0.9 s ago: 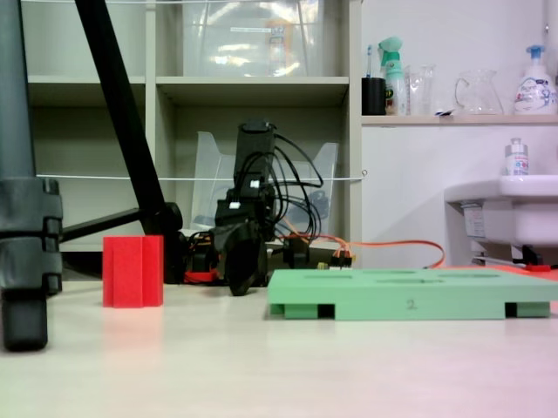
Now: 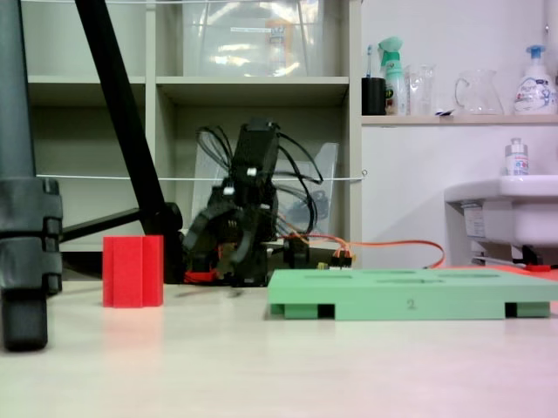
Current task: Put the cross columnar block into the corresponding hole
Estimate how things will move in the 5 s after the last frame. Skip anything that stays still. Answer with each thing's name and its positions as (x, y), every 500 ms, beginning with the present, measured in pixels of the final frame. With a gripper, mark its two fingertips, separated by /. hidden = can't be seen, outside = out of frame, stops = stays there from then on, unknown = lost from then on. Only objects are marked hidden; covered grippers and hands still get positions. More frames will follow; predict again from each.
red cross-shaped block: (133, 271) (133, 271) (133, 271) (133, 271) (142, 261) (180, 228) (302, 225) (381, 228) (403, 242) (410, 261) (410, 274)
gripper: (193, 259)/(227, 265) (151, 175)/(198, 179) (96, 228)/(155, 233) (104, 253)/(164, 256) (111, 271)/(163, 271) (156, 195)/(203, 196) (291, 197)/(343, 186) (358, 218)/(410, 205) (384, 231)/(436, 216) (384, 251)/(437, 237) (372, 263)/(435, 249)

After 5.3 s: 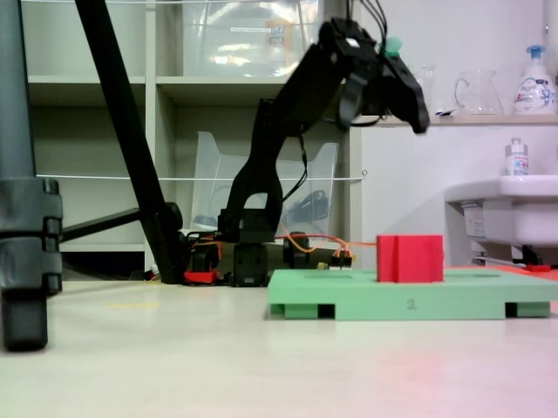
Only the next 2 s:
gripper: (355, 127)/(410, 120) (197, 131)/(250, 149) (197, 184)/(212, 217) (227, 275)/(236, 298) (227, 275)/(236, 298)

